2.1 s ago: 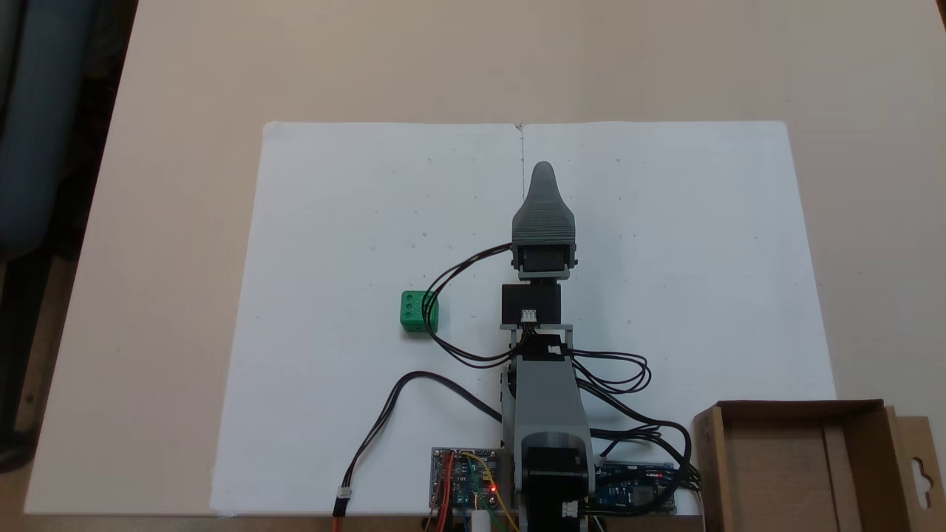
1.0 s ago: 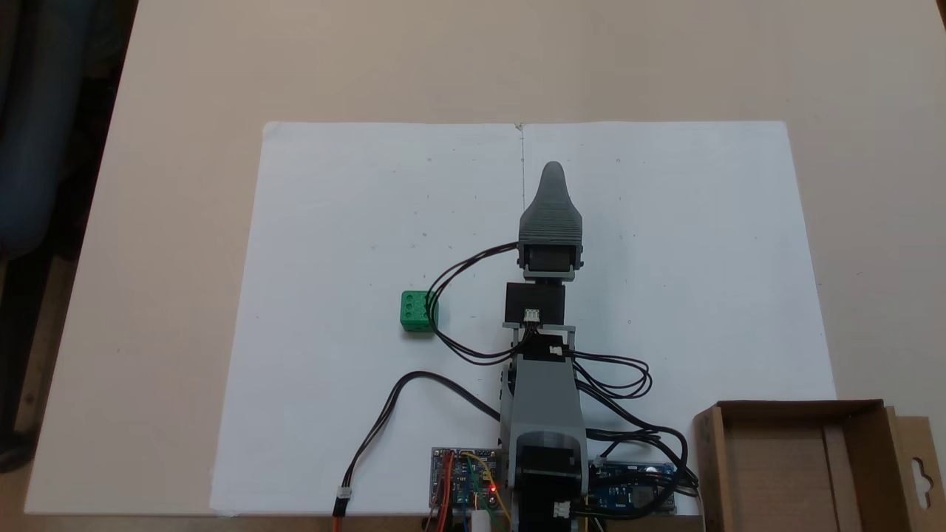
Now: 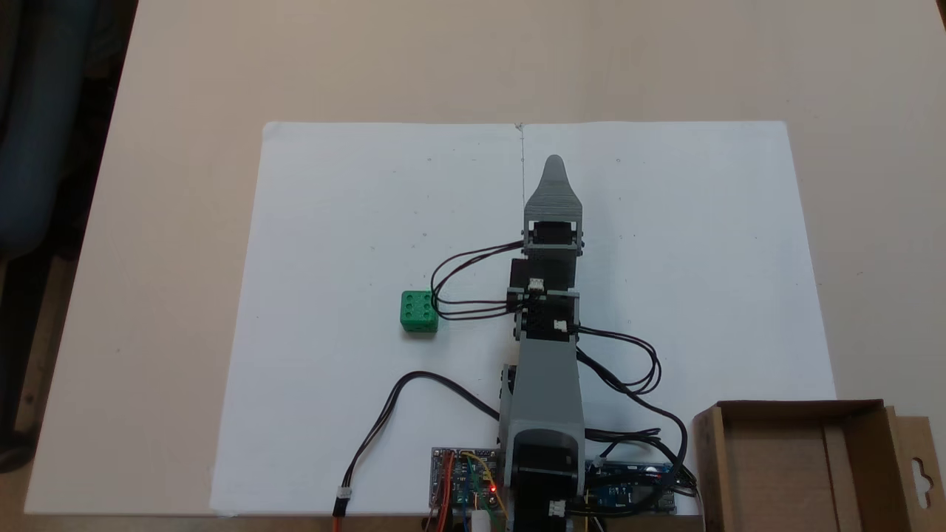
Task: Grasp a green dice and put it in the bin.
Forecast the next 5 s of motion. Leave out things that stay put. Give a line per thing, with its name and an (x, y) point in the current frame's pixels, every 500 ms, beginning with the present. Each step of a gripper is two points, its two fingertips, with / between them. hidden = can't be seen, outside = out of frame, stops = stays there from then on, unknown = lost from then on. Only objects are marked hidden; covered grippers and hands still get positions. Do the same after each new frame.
gripper: (544, 147)/(544, 182) (570, 120)/(557, 170) (513, 198)/(495, 251) (482, 232)/(467, 287) (438, 235)/(426, 292) (412, 244)/(402, 297) (395, 248)/(385, 300) (381, 256)/(374, 308) (394, 260)/(386, 311) stops

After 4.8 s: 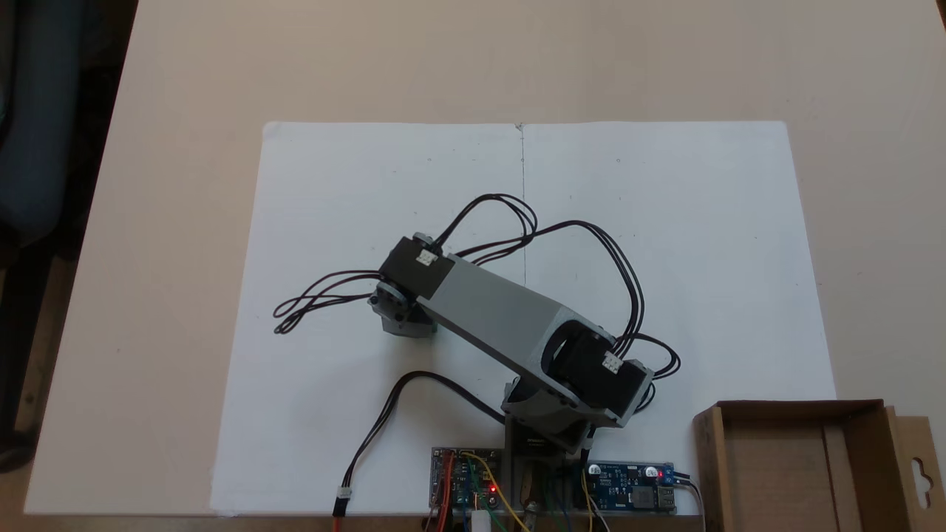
gripper: (394, 259)/(386, 309) (398, 266)/(389, 315) (402, 282)/(395, 328) (405, 288)/(398, 328) (402, 301)/(398, 325) (412, 191)/(404, 216) (652, 106)/(630, 129) (886, 333)/(846, 339) (875, 433)/(835, 431) (927, 458)/(850, 454) outside/(881, 218)

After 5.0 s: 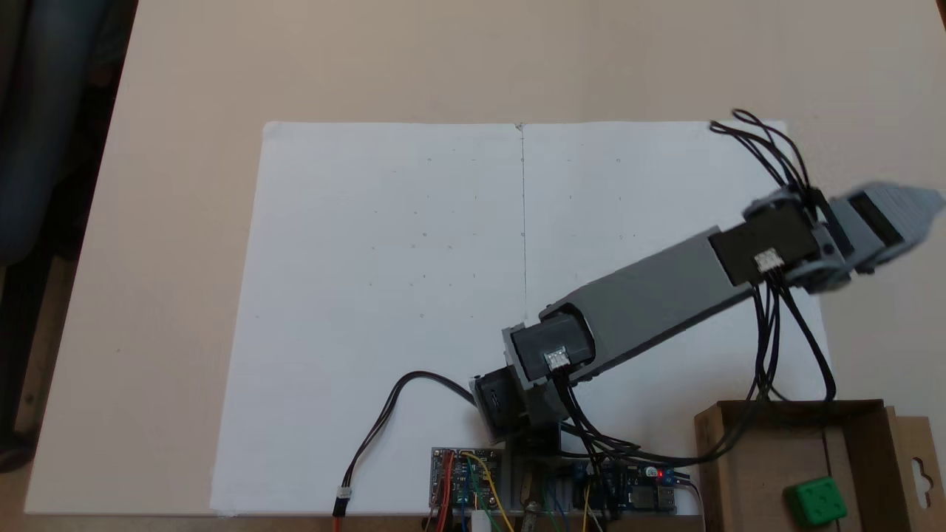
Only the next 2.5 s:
gripper: outside/(881, 218) outside/(660, 59) (571, 27)/(569, 87) (547, 54)/(548, 104) (536, 114)/(538, 152) (537, 128)/(539, 152)

